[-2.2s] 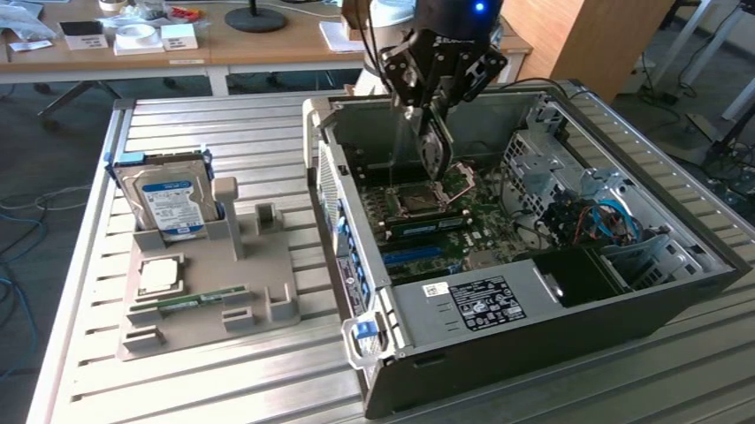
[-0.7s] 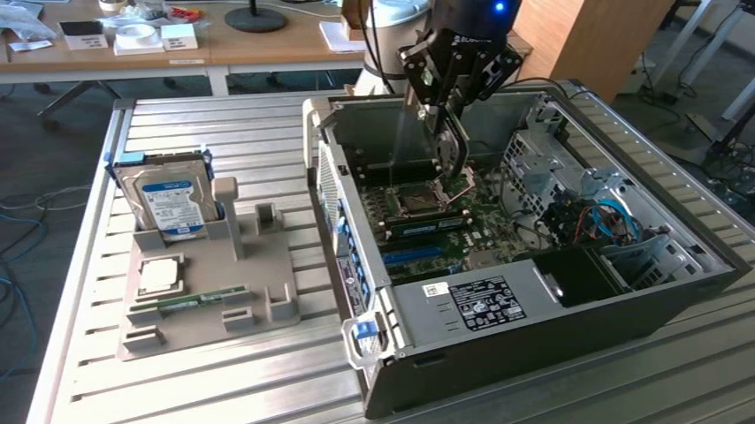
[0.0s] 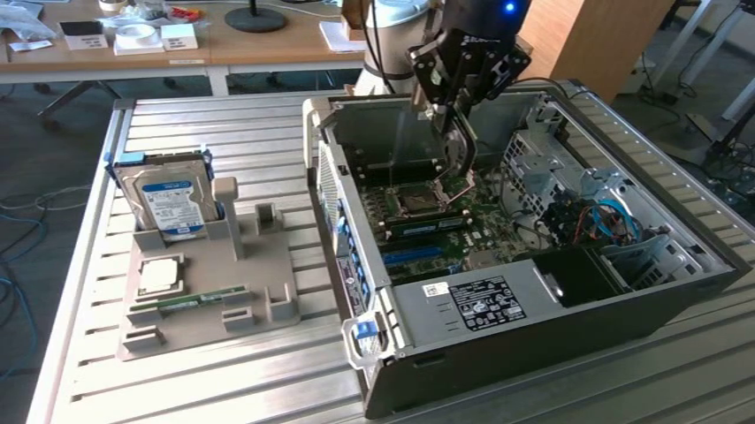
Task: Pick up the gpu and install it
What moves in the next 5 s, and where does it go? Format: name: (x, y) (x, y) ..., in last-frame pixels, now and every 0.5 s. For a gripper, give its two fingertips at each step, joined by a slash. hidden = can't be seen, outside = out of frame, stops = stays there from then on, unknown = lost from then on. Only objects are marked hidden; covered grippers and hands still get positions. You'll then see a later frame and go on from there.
graphics card with black fan: (451, 122) (457, 122) (461, 121) (464, 121) (465, 121) (466, 121) (466, 120) (468, 120) (471, 120) stops
gripper: (456, 125)/(443, 127) (463, 125)/(450, 126) (467, 124)/(455, 125) (468, 124)/(456, 125) (471, 124)/(458, 125) (473, 124)/(460, 125) (473, 124)/(460, 125) (473, 124)/(460, 125) (475, 123)/(463, 124) (483, 122)/(470, 123) (485, 122)/(472, 123)

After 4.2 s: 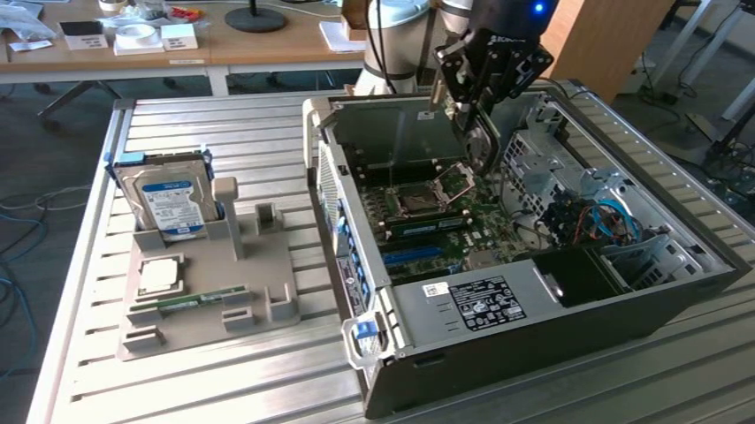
graphics card with black fan: (472, 120) (474, 120) (476, 120) (477, 119) (480, 119) (482, 118) (485, 118) (493, 117) (499, 116) stops
gripper: (478, 123)/(466, 124) (484, 122)/(471, 123) (485, 122)/(473, 123) (485, 122)/(473, 123) (485, 122)/(473, 123) (486, 122)/(473, 123) (493, 121)/(480, 122) (501, 120)/(489, 121) (509, 119)/(498, 121) stops

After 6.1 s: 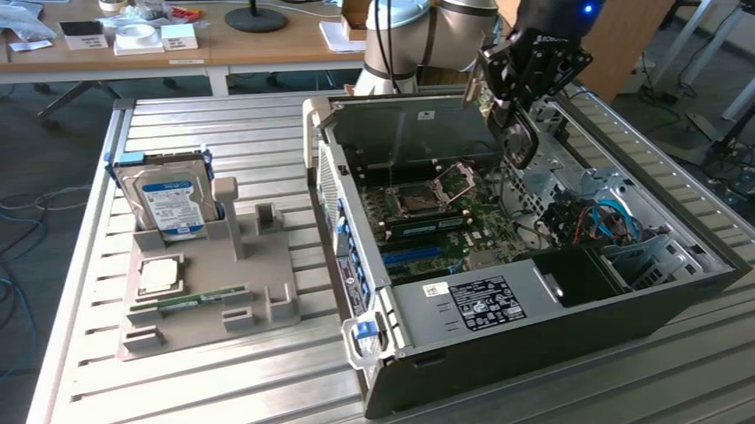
gripper: (515, 119)/(503, 120) (515, 119)/(503, 120) (516, 119)/(504, 120) (517, 119)/(505, 120) (517, 119)/(505, 120) (519, 118)/(507, 120) (523, 118)/(511, 119) (528, 118)/(516, 119) stops

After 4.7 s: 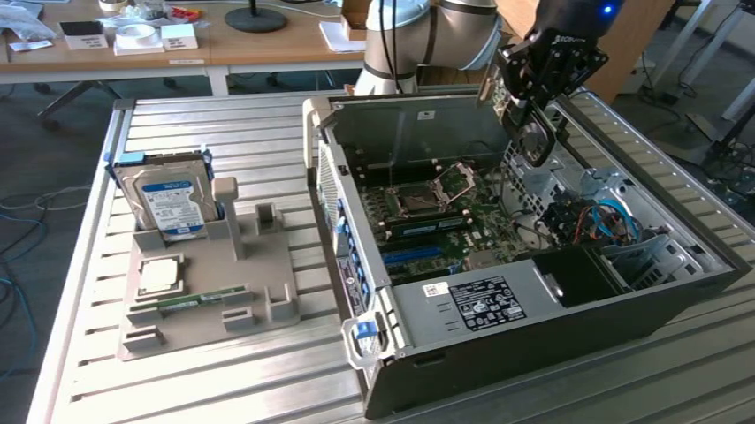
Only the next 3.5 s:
gripper: (530, 117)/(518, 118) (531, 117)/(519, 118) (535, 116)/(524, 117) (541, 116)/(529, 117) stops

